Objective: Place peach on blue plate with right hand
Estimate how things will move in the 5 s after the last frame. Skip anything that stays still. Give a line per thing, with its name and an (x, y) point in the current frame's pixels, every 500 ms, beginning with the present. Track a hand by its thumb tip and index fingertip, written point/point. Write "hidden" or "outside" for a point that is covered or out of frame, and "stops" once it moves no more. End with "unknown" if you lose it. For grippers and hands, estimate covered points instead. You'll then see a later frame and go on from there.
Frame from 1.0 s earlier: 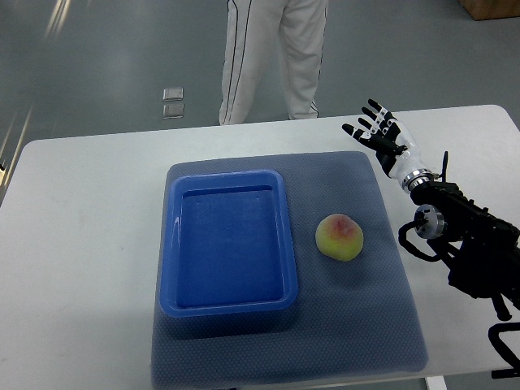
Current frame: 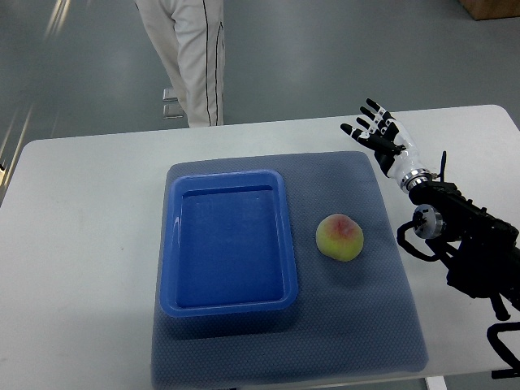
yellow-red peach: (339, 237) (339, 237) (339, 237) (339, 237) (339, 237) (339, 237) (339, 238) (342, 238) (327, 223) (269, 197) (244, 219)
white and black robot hand: (342, 127)/(367, 100) (344, 123)/(370, 97) (343, 122)/(369, 95) (336, 130)/(348, 77) (367, 207)/(324, 156) (371, 256)/(313, 221) (361, 263)/(307, 227) (355, 261)/(311, 231) (338, 246)/(298, 217) (282, 219)/(240, 192) (260, 240)/(213, 208)

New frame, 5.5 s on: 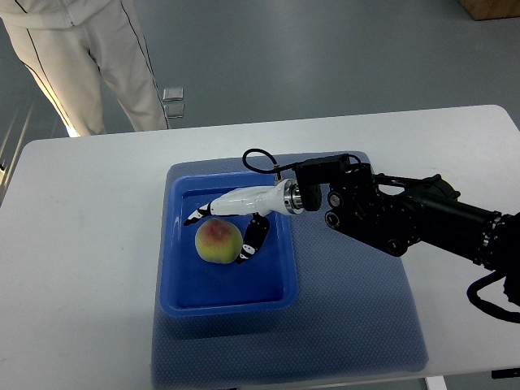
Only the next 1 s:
white and black robot hand: (239, 261)/(185, 223) (251, 198)/(218, 144) (304, 117)/(326, 70)

